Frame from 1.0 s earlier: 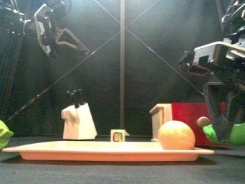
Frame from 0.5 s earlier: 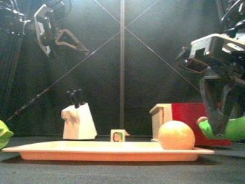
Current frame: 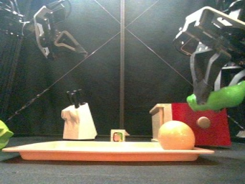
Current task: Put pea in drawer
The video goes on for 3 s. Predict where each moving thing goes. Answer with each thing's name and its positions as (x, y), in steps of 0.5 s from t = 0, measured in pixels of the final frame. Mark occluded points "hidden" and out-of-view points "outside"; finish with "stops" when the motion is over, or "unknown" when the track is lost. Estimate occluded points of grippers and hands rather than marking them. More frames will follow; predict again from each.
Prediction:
green pea pod: (218, 99) (210, 74) (188, 77) (182, 89) (190, 99) hidden hidden
robot's left gripper: (75, 47) (74, 49) (73, 52) (73, 54) stops
robot's right gripper: (213, 89) (204, 65) (186, 71) (180, 82) (189, 93) (191, 98) (193, 99)

